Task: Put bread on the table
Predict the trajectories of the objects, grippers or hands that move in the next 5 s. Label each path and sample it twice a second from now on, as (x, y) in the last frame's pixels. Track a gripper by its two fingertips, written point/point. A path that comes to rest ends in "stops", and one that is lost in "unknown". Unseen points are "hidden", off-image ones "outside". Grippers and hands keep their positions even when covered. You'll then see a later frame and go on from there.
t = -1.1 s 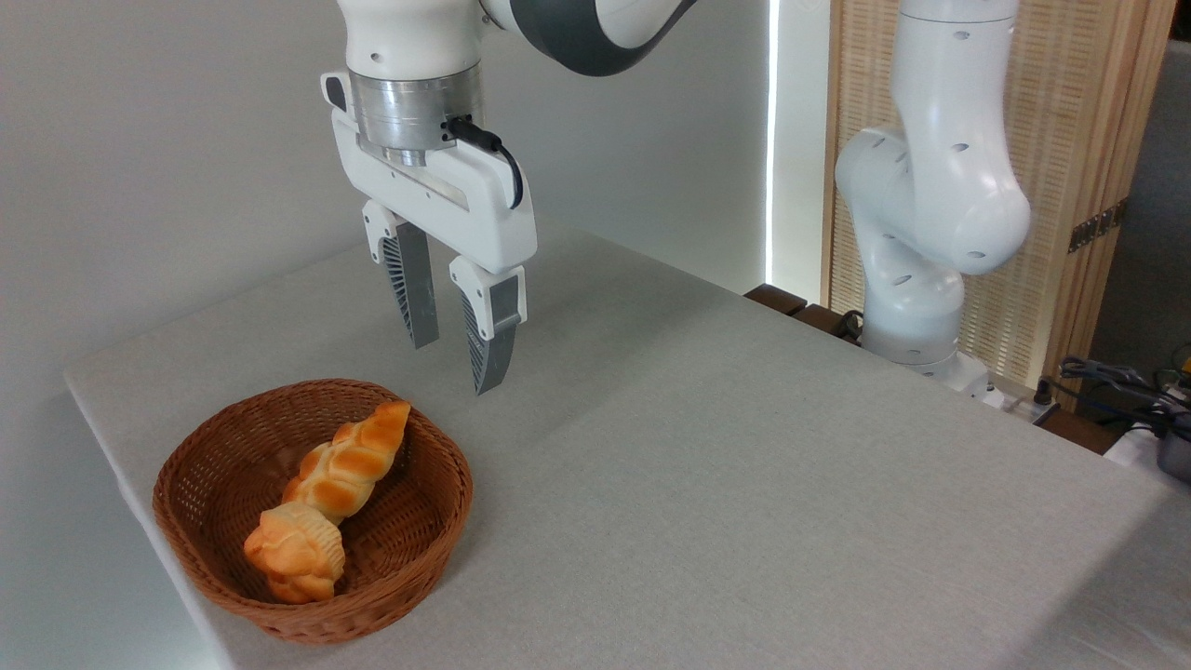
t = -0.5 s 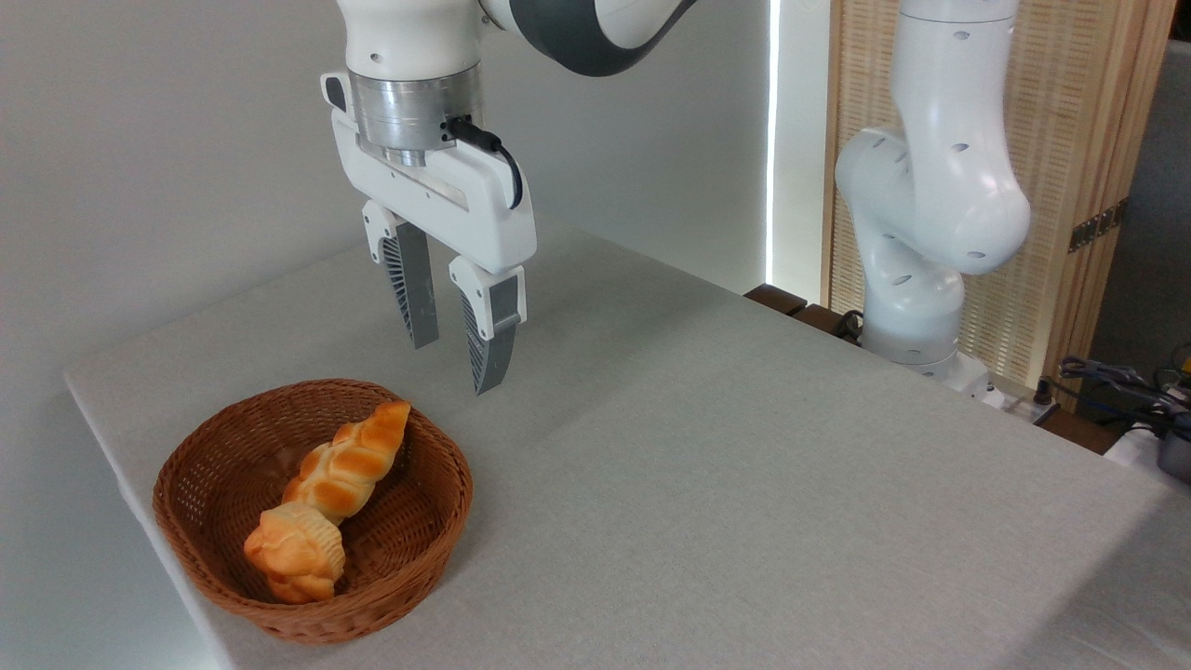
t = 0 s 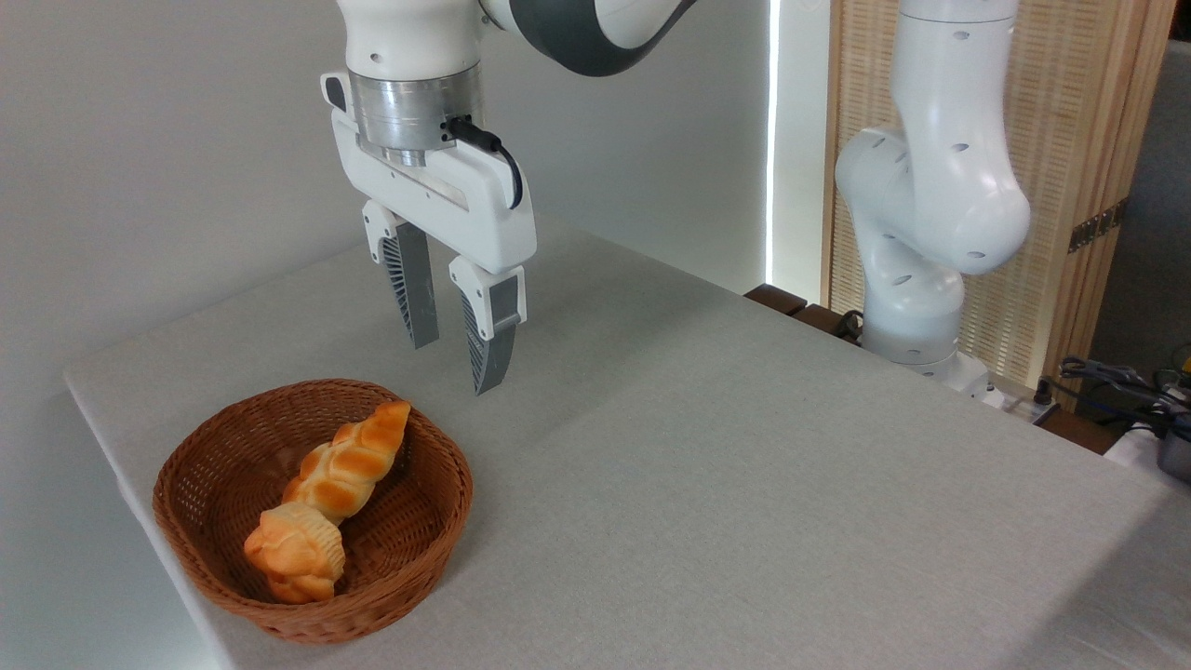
long braided bread: (344, 469) (344, 469) (344, 469) (344, 469) (343, 469) (342, 469) (341, 467) (338, 463) (363, 415) (424, 359) (487, 344)
robot gripper: (426, 342)/(488, 389) (424, 350)/(486, 395) (341, 402)/(400, 454) (298, 423)/(348, 475) (309, 441)/(354, 492) (320, 460)/(359, 499) (320, 460)/(356, 497) (319, 457)/(348, 489) (346, 400)/(372, 428) (408, 338)/(434, 362) (468, 329)/(494, 349)

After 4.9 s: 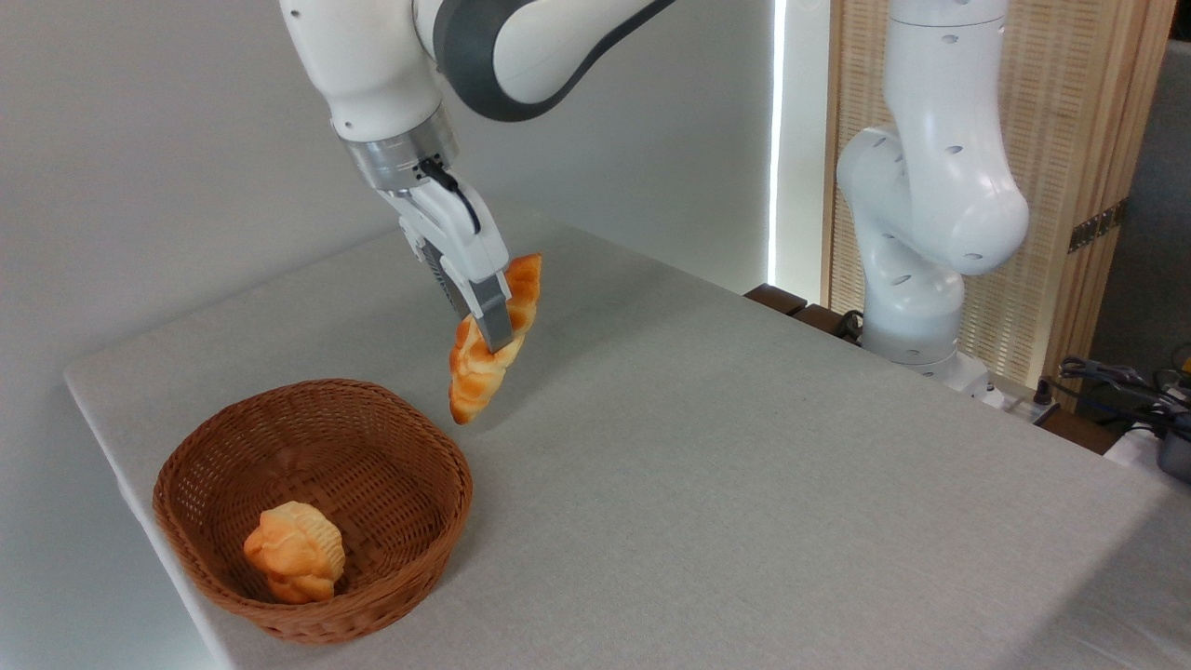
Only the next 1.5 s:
long braided bread: (493, 341) (490, 363) (514, 384) (514, 385)
robot gripper: (474, 326)/(501, 346) (451, 331)/(482, 359) (422, 333)/(466, 375) (391, 344)/(443, 391)

